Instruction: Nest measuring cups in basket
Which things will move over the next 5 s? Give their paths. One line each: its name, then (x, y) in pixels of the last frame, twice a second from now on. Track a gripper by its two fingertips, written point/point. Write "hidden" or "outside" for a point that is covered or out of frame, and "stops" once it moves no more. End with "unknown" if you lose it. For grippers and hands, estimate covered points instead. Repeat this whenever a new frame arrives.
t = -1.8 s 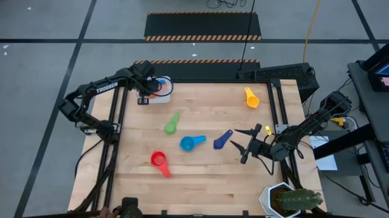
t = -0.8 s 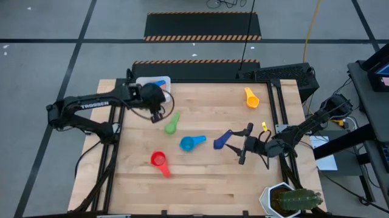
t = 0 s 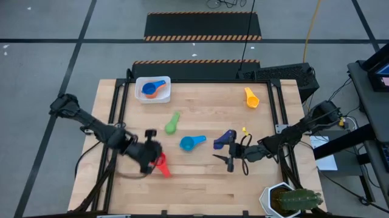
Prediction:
red measuring cup: (160, 163) (160, 163) (160, 163) (162, 160) (167, 158) (175, 159) (177, 159) (178, 158) (179, 157) stops
robot's left gripper: (163, 152)/(162, 156) (154, 165)/(150, 176) (156, 161)/(152, 170) (157, 161)/(155, 164) (161, 159)/(161, 159) (172, 166)/(172, 167) (174, 165)/(174, 165) (175, 165)/(175, 165) (175, 164)/(175, 165) (175, 163)/(175, 167) (170, 157)/(169, 165)
robot's right gripper: (212, 154)/(214, 144) (212, 154)/(214, 143) (212, 154)/(214, 143) (213, 155)/(214, 144) (207, 158)/(208, 147) (194, 167)/(194, 158) (193, 164)/(193, 159) (190, 159)/(190, 155) (189, 158)/(188, 157) (189, 157)/(188, 157) (190, 152)/(190, 152)

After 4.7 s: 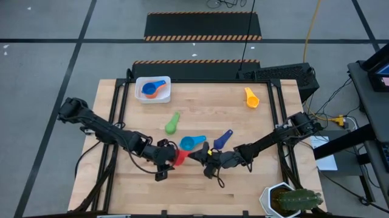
red measuring cup: (181, 156) (181, 156) (181, 155) (181, 153) (176, 139) (169, 118) (162, 97) (156, 83) (154, 84) stops
robot's left gripper: (174, 162)/(174, 170) (172, 158)/(171, 167) (176, 161)/(175, 165) (175, 163)/(175, 163) (170, 148)/(170, 148) (163, 127)/(163, 128) (160, 106)/(160, 106) (153, 92)/(153, 92) (151, 93)/(151, 93) stops
robot's right gripper: (189, 154)/(189, 154) (191, 152)/(191, 152) (192, 151)/(192, 151) (193, 151)/(193, 150) (197, 149)/(197, 143) (202, 148)/(202, 143) (203, 145)/(203, 139) stops

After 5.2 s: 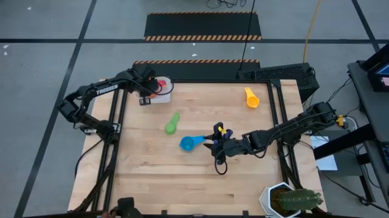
robot's left gripper: (148, 88)/(148, 92) (152, 89)/(155, 95) (171, 112)/(173, 118) (176, 126)/(178, 133) (176, 127)/(178, 133) (177, 127)/(178, 133) (183, 137)/(183, 144) (193, 146)/(191, 157) (196, 147)/(194, 157) (194, 147)/(194, 151) (194, 150)/(194, 150)
robot's right gripper: (203, 143)/(203, 137) (203, 143)/(203, 137) (204, 148)/(203, 141) (200, 146)/(199, 137) (199, 140)/(199, 135) (199, 136)/(199, 136) (203, 132)/(203, 132) (206, 139)/(206, 139) stops

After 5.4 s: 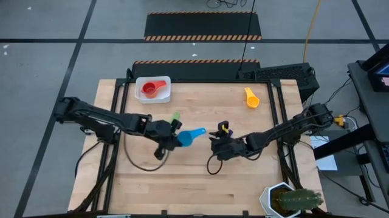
light blue measuring cup: (189, 137) (170, 104) (156, 83) (153, 80) (154, 81) (155, 82) (156, 82) (156, 82) (156, 82) (154, 84) (153, 86)
robot's left gripper: (182, 145)/(182, 145) (163, 109)/(163, 110) (152, 90)/(152, 90) (151, 90)/(151, 90) (151, 89)/(150, 91) (149, 88)/(149, 89) (149, 87)/(148, 88) (148, 88)/(148, 89) (148, 87)/(148, 88) (148, 88)/(148, 89) (148, 84)/(147, 87)
robot's right gripper: (209, 137)/(209, 132) (213, 127)/(214, 122) (216, 127)/(217, 121) (217, 128)/(218, 123) stops

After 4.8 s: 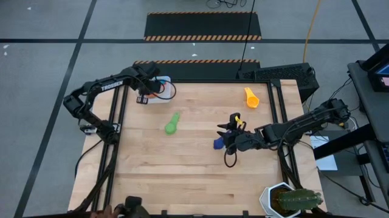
robot's left gripper: (148, 89)/(147, 91) (155, 88)/(155, 91) (175, 111)/(175, 111) (185, 119)/(185, 120) (185, 119)/(185, 120) (185, 119)/(186, 120) (186, 119)/(186, 120) (186, 120)/(186, 120) (187, 121)/(187, 122) stops
robot's right gripper: (217, 130)/(218, 125) (217, 130)/(218, 125) (219, 129)/(220, 123) (227, 109)/(233, 104) (242, 104)/(249, 99) (246, 108)/(252, 102) (247, 106)/(252, 102) (249, 104)/(251, 103) (248, 105)/(252, 102) (252, 107)/(252, 107) (236, 106)/(236, 106)

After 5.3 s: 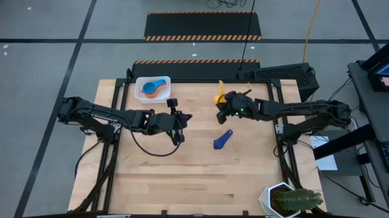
yellow measuring cup: (220, 96) (215, 98) (212, 103) (210, 109) (208, 113) (207, 116) (205, 119) (202, 128) (202, 132) (206, 126) (212, 118)
robot's left gripper: (192, 115)/(192, 116) (193, 108)/(194, 111) (199, 102)/(203, 110) (208, 105)/(212, 113) (211, 106)/(212, 110) (213, 108)/(213, 109) (209, 115)/(209, 115) (204, 133)/(204, 134) (203, 135)/(203, 136) (205, 123)/(205, 130) (201, 124)/(202, 135)
robot's right gripper: (217, 104)/(217, 104) (209, 107)/(209, 107) (202, 120)/(202, 120) (204, 121)/(204, 121) (206, 120)/(206, 120) (206, 121)/(206, 120) (208, 133)/(212, 126) (211, 139)/(214, 128) (208, 136)/(209, 134) (211, 130)/(211, 129) (224, 119)/(224, 119)

